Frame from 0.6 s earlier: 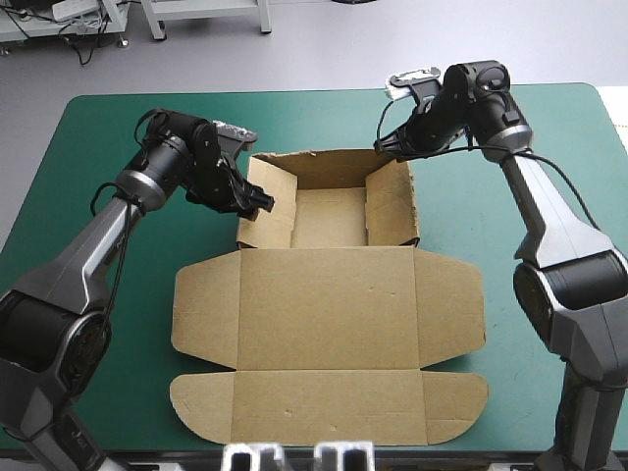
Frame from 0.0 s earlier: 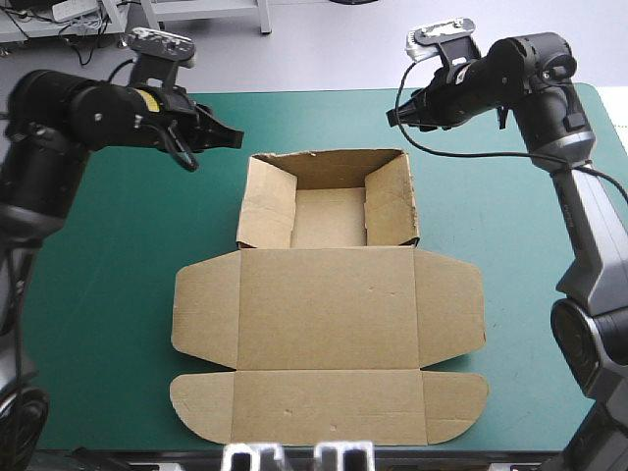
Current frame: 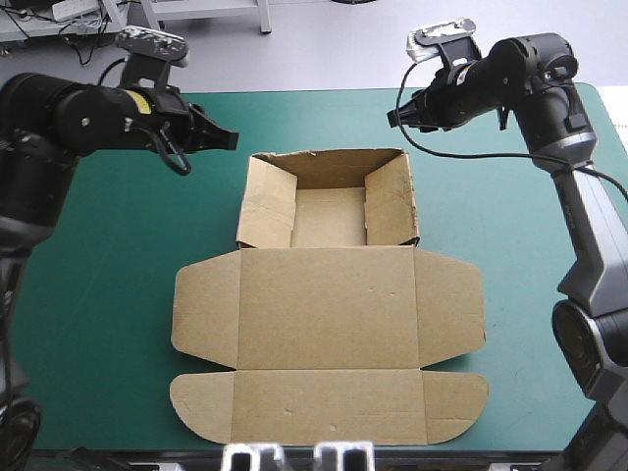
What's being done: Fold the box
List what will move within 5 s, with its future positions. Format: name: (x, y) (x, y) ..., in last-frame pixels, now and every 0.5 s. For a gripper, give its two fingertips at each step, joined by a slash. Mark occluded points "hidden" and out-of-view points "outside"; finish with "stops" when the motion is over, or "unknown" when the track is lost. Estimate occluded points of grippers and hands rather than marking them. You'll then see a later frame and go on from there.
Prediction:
open brown cardboard box: (329, 304) (329, 304) (335, 306) (368, 311) (469, 293) (525, 283) (531, 283) stops
left gripper: (205, 115)/(237, 140) (168, 215)/(189, 257) (139, 296)/(151, 353) (136, 322)/(146, 382) (137, 319)/(147, 380) (137, 317)/(147, 379) (136, 317)/(146, 379) (141, 327)/(154, 388) (149, 341)/(164, 402) (154, 352)/(168, 415) (155, 356)/(171, 418)
right gripper: (389, 118)/(421, 128) (386, 161)/(414, 172) (384, 194)/(408, 206) (390, 194)/(416, 208) (507, 181)/(539, 202) (573, 169)/(607, 193) (584, 158)/(614, 179) (572, 171)/(607, 189) (543, 237)/(584, 241) (509, 355)/(545, 333) (489, 389)/(518, 356)

